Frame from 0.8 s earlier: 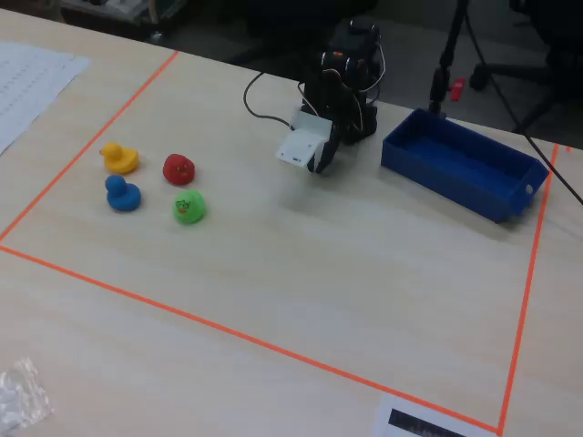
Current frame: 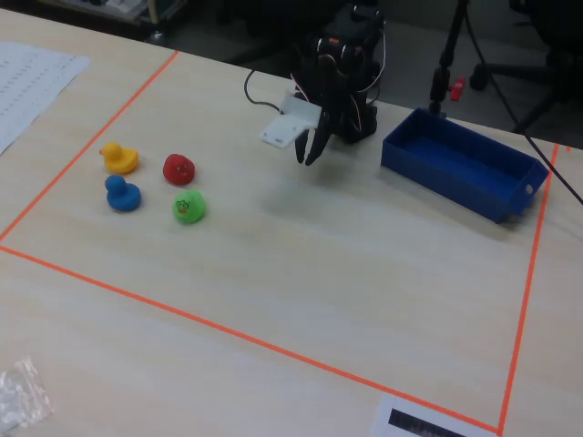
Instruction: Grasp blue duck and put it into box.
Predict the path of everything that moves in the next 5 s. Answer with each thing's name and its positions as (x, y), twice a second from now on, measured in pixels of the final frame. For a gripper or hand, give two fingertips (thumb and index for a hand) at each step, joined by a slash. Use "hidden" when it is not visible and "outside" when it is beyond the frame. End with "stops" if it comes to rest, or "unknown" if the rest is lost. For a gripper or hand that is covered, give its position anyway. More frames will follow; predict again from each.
blue rubber duck: (123, 194) (123, 194) (123, 194) (123, 194) (122, 192) (176, 171) (326, 148) hidden hidden (430, 139) (419, 142)
human hand: outside outside outside (562, 219)/(571, 237) (560, 236)/(569, 254) outside outside outside outside outside outside
gripper: (303, 165)/(304, 165) (162, 96)/(177, 113) (98, 132)/(103, 152) (100, 167)/(104, 190) (109, 185)/(112, 200) (128, 173)/(128, 175) (347, 157)/(351, 160) (421, 133)/(427, 134) (417, 138)/(427, 139) (400, 156)/(432, 156) (302, 178)/(302, 178)

